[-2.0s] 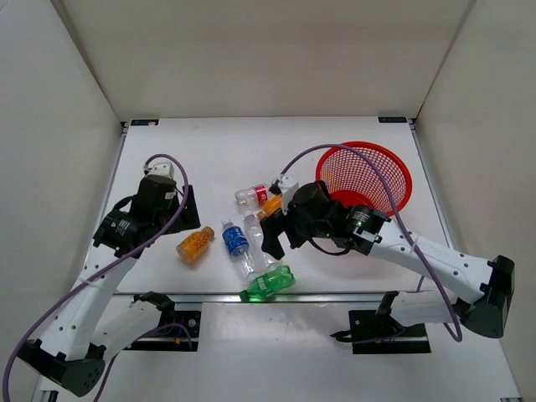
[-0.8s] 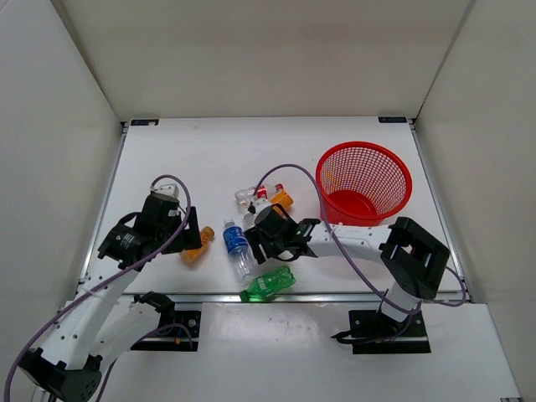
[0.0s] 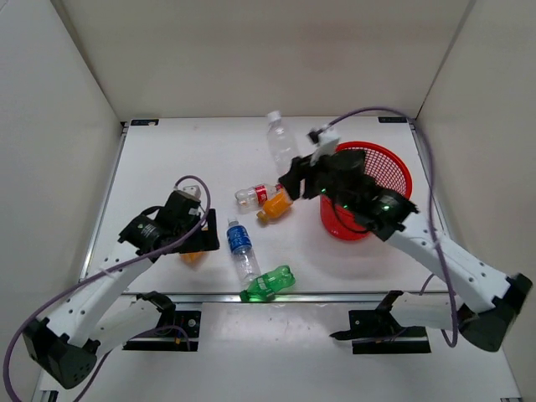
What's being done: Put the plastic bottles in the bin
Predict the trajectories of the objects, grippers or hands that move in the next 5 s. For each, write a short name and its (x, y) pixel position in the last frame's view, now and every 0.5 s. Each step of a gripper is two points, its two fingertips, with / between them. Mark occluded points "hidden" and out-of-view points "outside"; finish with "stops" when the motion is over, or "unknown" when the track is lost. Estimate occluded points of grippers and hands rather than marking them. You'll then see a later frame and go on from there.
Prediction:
clear unlabeled bottle: (284, 149) (353, 165) (356, 192) stops
blue-label water bottle: (243, 251) (246, 250) (247, 248) (244, 232) (259, 195) (342, 163) (368, 185) stops
green bottle: (269, 284) (269, 284) (269, 284) (269, 284) (269, 284) (269, 284) (269, 284) (269, 284) (267, 288) (261, 280) (319, 158)
robot's left gripper: (188, 245)/(218, 243) (224, 247)/(252, 246) (232, 247)/(260, 243) (234, 245)/(256, 240) (246, 177)/(272, 175) (339, 148)/(364, 153) (350, 157)/(380, 169) (197, 204)/(228, 202) (164, 232)/(196, 225) (165, 231)/(197, 226) (172, 230)/(202, 224)
robot's right gripper: (283, 178)/(297, 172) (342, 172)/(370, 171) (413, 172)/(449, 184) (418, 223)/(450, 242) (395, 217)/(428, 225) (363, 231)/(393, 232) (332, 267)/(356, 255) (285, 288)/(299, 264) (273, 296)/(271, 267) (270, 289)/(269, 272) (308, 176)/(322, 164)

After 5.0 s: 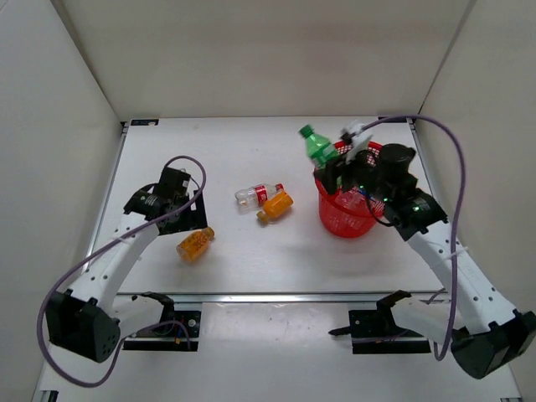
green bottle: (322, 152) (335, 189) (335, 184) (335, 183) (335, 183) (334, 184) (335, 182) hidden (336, 181) stops
textured orange bottle: (195, 245) (196, 245) (196, 246) (236, 186) (321, 144) (350, 182) (348, 198) stops
red-label clear bottle: (258, 195) (258, 195) (258, 195) (258, 195) (258, 195) hidden (258, 195) (258, 195) (258, 195) (256, 192) (253, 181)
robot's left gripper: (172, 230)/(202, 225) (177, 233)/(206, 228) (184, 251)/(212, 247) (214, 219)/(235, 218) (317, 130)/(340, 133) (353, 168)/(381, 178) (266, 184)/(295, 193) (164, 223)/(195, 215) (175, 240)/(204, 233) stops
robot's right gripper: (316, 172)/(330, 161) (349, 174)/(375, 171) (409, 159)/(443, 168) (414, 209)/(444, 228) (390, 226)/(418, 242) (394, 229)/(425, 245) (407, 194)/(445, 204) (266, 192)/(293, 176) (258, 211)/(285, 207) (260, 205)/(287, 208) (270, 197)/(287, 201)

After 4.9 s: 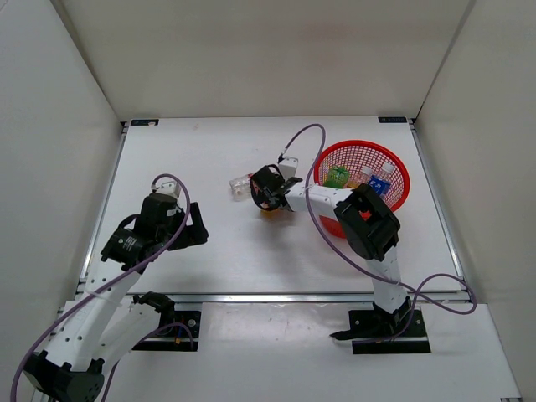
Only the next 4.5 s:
smooth orange bottle: (270, 202) (271, 189) (326, 174) (356, 168) (361, 171) stops
red-label clear bottle: (253, 183) (250, 175) (252, 178) (252, 180) (251, 180) (250, 173) (269, 157) (356, 140) (341, 183) (338, 186)
robot's left gripper: (178, 238)/(207, 232) (179, 236)/(208, 230) (197, 209)/(225, 205) (234, 158)/(258, 162) (241, 175)/(262, 183) (239, 174)/(259, 183) (257, 163)/(274, 166) (350, 139)/(371, 149) (331, 175)/(358, 188) (192, 182)/(223, 177)
robot's right gripper: (269, 198)/(288, 202) (263, 187)/(282, 187) (312, 146)/(334, 145) (351, 160)/(381, 163) (373, 155)/(404, 161) (385, 160)/(419, 166) (426, 196)/(460, 215) (414, 220)/(446, 238) (411, 217)/(443, 234) (407, 222)/(439, 238)

